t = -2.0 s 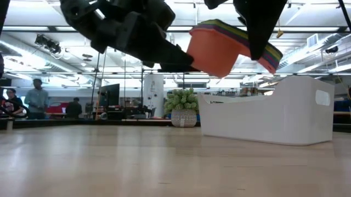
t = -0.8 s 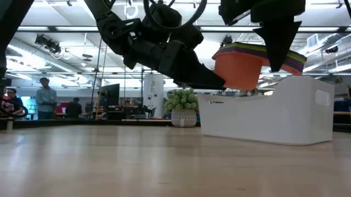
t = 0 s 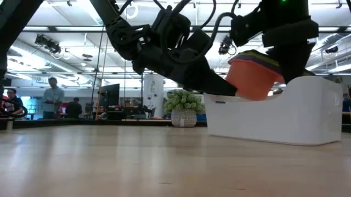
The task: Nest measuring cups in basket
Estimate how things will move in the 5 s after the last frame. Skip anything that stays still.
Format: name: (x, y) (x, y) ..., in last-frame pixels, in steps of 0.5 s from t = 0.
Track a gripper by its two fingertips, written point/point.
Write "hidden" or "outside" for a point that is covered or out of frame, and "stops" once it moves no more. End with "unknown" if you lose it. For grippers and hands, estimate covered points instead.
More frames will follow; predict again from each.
stack of colorful measuring cups: (263, 75) (259, 75) (254, 72) (252, 90) (250, 108) stops
white plastic basket: (275, 114) (274, 112) (273, 100) (270, 107) (267, 114) stops
robot's left gripper: (236, 93)/(237, 90) (231, 96)/(232, 93) (227, 100)/(227, 98) (224, 98)/(226, 98) (220, 92)/(221, 90) (218, 92)/(217, 90) (195, 68)/(189, 60) (168, 62)/(161, 53) (145, 58)/(137, 46) (129, 60)/(119, 47) (123, 53)/(112, 40)
robot's right gripper: (289, 92)/(289, 87) (293, 94)/(292, 90) (296, 93)/(294, 90) (299, 93)/(297, 89) (300, 92)/(298, 88) (292, 90)/(291, 86) (247, 58)/(247, 61) (232, 71)/(232, 77) (232, 53)/(230, 61) (244, 68)/(242, 75) (267, 88)/(260, 90)

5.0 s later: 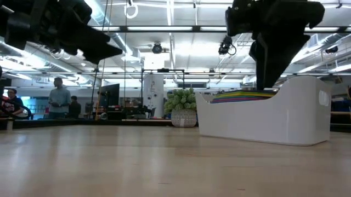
stack of colorful measuring cups: (250, 108) (244, 106) (242, 106) (243, 111) stops
robot's left gripper: (123, 53)/(112, 40) (116, 48)/(103, 35) (106, 42)/(94, 30) (102, 41)/(89, 29) (101, 44)/(88, 32) (96, 42)/(83, 30) (90, 44)/(79, 33) (86, 43)/(74, 32) (84, 40)/(73, 28) (89, 51)/(79, 40) (90, 47)/(79, 34)
robot's right gripper: (267, 88)/(260, 90) (283, 106)/(272, 104) (257, 92)/(255, 92) (224, 98)/(227, 98) (222, 88)/(224, 91) (245, 81)/(245, 84) (261, 99)/(260, 95) (262, 94)/(260, 89) (263, 103)/(259, 96) (265, 105)/(261, 97) (263, 100)/(259, 94)

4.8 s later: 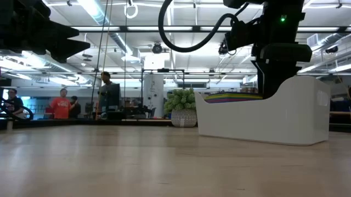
robot's left gripper: (90, 48)/(79, 36) (90, 47)/(79, 35) (90, 42)/(79, 29) stops
robot's right gripper: (266, 105)/(261, 97) (244, 74)/(243, 76) (225, 35)/(223, 47) (235, 37)/(232, 46) (251, 43)/(245, 50) (261, 45)/(253, 52) (264, 37)/(260, 46) (264, 33)/(263, 45) stops

